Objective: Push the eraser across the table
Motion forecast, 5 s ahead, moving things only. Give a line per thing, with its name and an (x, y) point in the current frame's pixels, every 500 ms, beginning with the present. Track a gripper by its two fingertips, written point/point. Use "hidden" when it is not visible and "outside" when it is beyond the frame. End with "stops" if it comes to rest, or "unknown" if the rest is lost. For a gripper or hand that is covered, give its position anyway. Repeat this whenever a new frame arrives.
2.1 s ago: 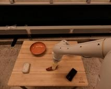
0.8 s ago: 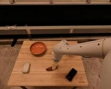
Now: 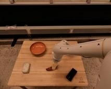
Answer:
black rectangular eraser: (72, 75) (72, 75) (72, 75) (72, 75) (72, 75) (72, 75) (72, 75) (72, 75) (72, 75) (72, 75) (70, 77)
robot's right gripper: (53, 69)/(54, 57) (53, 69)/(54, 57) (53, 69)/(54, 57) (57, 66)/(57, 54) (66, 65)/(66, 56) (73, 61)/(72, 59) (76, 63)/(76, 62) (77, 65)/(77, 65) (78, 68)/(78, 67) (77, 69)/(77, 68) (74, 71)/(74, 70)

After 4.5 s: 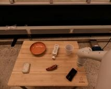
black rectangular eraser: (72, 75) (70, 77) (68, 79) (66, 80) (65, 81) (65, 81) (65, 81) (64, 81) (63, 82) (62, 81) (61, 81)
robot's right gripper: (77, 69)/(77, 68) (74, 71)/(74, 70) (71, 73)/(71, 72) (69, 74)/(68, 74) (71, 72)/(71, 71) (75, 75)/(74, 74) (72, 79)/(72, 78) (70, 80)/(70, 79) (66, 79)/(66, 79) (65, 79)/(65, 78) (60, 74)/(60, 74)

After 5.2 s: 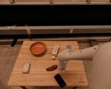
black rectangular eraser: (60, 81) (60, 81) (60, 81) (60, 81) (60, 81) (59, 81) (56, 79) (56, 78) (54, 76) (52, 73) (49, 72)
dark red chili pepper: (52, 68) (52, 68) (52, 68) (52, 68) (52, 68) (52, 68) (52, 68) (52, 68) (51, 67) (51, 66) (50, 64)
robot's right gripper: (59, 73)/(59, 73) (60, 73)/(60, 72) (63, 77)/(63, 77) (66, 83)/(66, 82) (67, 86)/(66, 85) (65, 87)/(65, 86) (62, 85)/(62, 84) (61, 84)/(61, 83) (59, 81)/(59, 81) (57, 77)/(57, 77) (54, 75)/(54, 74)

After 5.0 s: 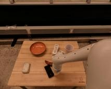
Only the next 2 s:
black rectangular eraser: (49, 72) (47, 70) (46, 69) (45, 68) (44, 68)
robot's right gripper: (54, 75)/(54, 74) (52, 72)/(52, 72) (49, 70)/(49, 69) (48, 66)/(48, 65) (49, 64)/(49, 63)

